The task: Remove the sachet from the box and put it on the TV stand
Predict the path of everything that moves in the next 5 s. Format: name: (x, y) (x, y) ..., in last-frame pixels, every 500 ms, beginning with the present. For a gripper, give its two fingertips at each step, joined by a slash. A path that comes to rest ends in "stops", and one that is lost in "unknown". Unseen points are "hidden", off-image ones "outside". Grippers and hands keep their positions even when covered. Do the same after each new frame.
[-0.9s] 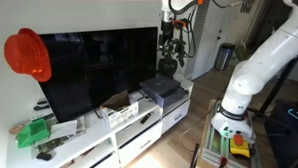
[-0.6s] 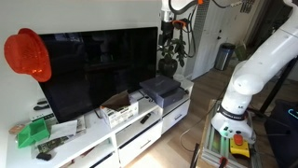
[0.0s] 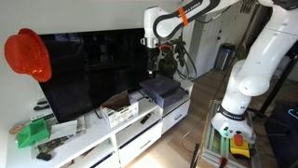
small white and green sachet: (122, 111) (122, 111) (122, 111) (122, 111) (122, 111) (122, 111) (122, 111) (121, 107) (123, 103) (136, 94) (148, 94)
gripper: (154, 70)/(151, 76) (147, 85)/(146, 93) (149, 94)/(148, 101) (137, 97)/(135, 106) (130, 99)/(127, 108) (125, 103)/(124, 111) (122, 105)/(122, 108) (120, 103)/(119, 105) (121, 98)/(120, 100) (134, 88)/(133, 90) (149, 89)/(147, 90)

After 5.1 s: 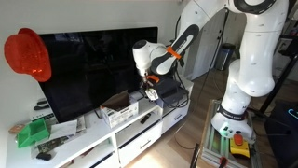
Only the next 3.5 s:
small white and green sachet: (152, 94) (153, 95) (153, 98) (148, 100) (143, 102) stops
gripper: (149, 89)/(147, 91) (152, 89)/(150, 91) (153, 92)/(151, 93) (146, 95)/(144, 96) (143, 98)/(141, 99) (142, 98)/(140, 99) (144, 97)/(136, 98) (144, 88)/(135, 89)

